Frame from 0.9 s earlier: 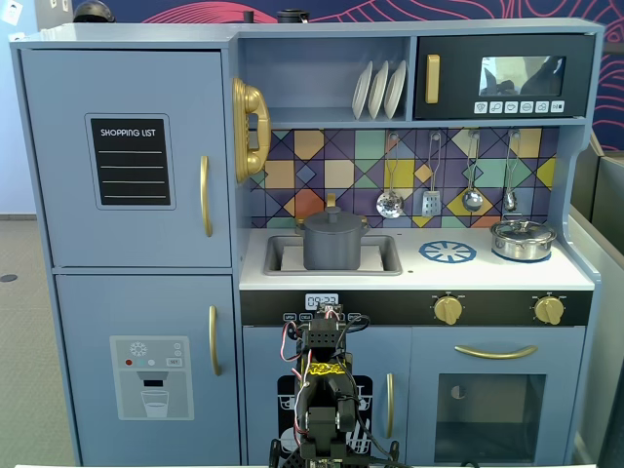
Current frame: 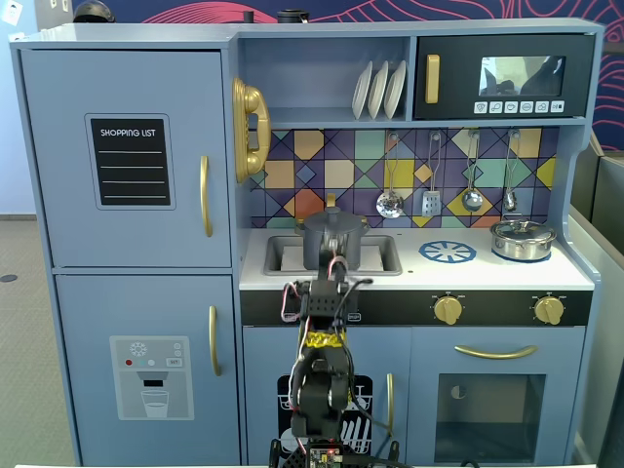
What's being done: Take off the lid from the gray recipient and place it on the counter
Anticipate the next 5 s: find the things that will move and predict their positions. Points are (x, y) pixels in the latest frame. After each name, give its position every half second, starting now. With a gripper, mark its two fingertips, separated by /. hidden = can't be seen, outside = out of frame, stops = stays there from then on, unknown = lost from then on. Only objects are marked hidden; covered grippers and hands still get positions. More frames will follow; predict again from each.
gray round lid with knob: (332, 220) (332, 220) (332, 220) (332, 220) (334, 210) (369, 204) (424, 229) (438, 254) (438, 262) stops
black robot gripper: (329, 271)/(337, 271) (323, 237)/(342, 237) (321, 215)/(346, 215) (324, 212)/(343, 212) (330, 202)/(339, 202) (364, 196)/(373, 197) (419, 221)/(429, 223) (431, 245)/(445, 248) (411, 261)/(431, 263) (367, 278)/(388, 281) (331, 297)/(351, 299)

